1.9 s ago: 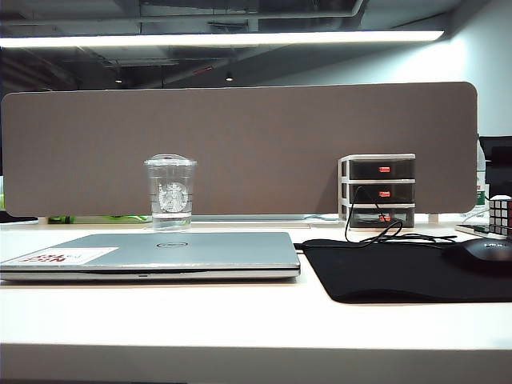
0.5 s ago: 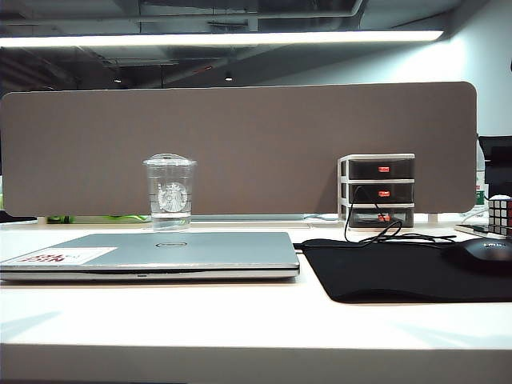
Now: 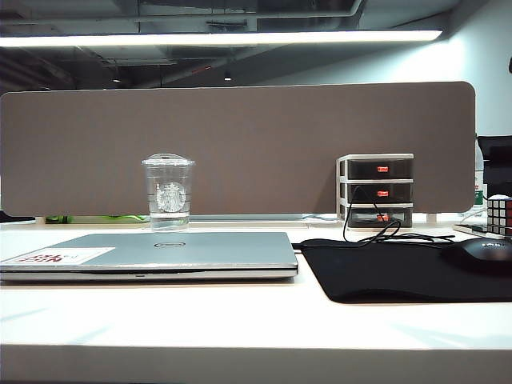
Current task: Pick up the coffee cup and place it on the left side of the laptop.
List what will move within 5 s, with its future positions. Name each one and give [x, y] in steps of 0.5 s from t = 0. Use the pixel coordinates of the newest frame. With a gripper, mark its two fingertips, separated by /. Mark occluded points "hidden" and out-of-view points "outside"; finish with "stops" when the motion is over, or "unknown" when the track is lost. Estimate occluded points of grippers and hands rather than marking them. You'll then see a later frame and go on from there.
clear plastic lidded coffee cup: [170, 192] [170, 192] [170, 192] [170, 192] [170, 192] [170, 192] [172, 191] [180, 191] [181, 191] [183, 191] [185, 176]
robot's left gripper: outside [0, 50]/[50, 25] [92, 119]/[135, 111] [91, 148]/[137, 147] [130, 168]/[161, 169] [149, 194]/[171, 190] [158, 194]/[178, 190] [172, 182]/[194, 182] [172, 188]/[196, 188] [174, 188]/[195, 188] [176, 181]/[195, 179]

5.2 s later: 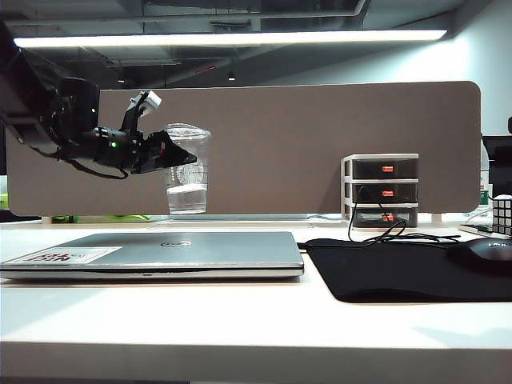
clear plastic lidded coffee cup: [186, 169] [175, 164] [152, 162] [107, 159] [71, 167] [35, 180] [0, 192] [0, 198] [0, 202] [7, 200] [8, 199]
robot's left gripper: [179, 162]/[196, 158] [176, 163]/[192, 158] [141, 155]/[160, 151] [95, 152]/[119, 149] [13, 146]/[47, 145] outside/[20, 150] outside/[7, 180] outside/[4, 185] outside/[6, 197] outside/[14, 195] outside
robot's right gripper: outside outside outside outside outside outside outside outside outside [510, 121]/[510, 121] [510, 117]/[510, 117]

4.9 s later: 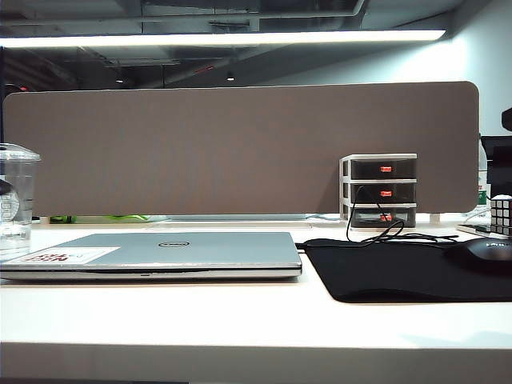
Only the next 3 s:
robot's left gripper: outside/[3, 189] outside outside/[2, 105] outside outside outside outside
robot's right gripper: [510, 120]/[510, 120] [510, 117]/[510, 117] [510, 116]/[510, 116] outside outside outside outside

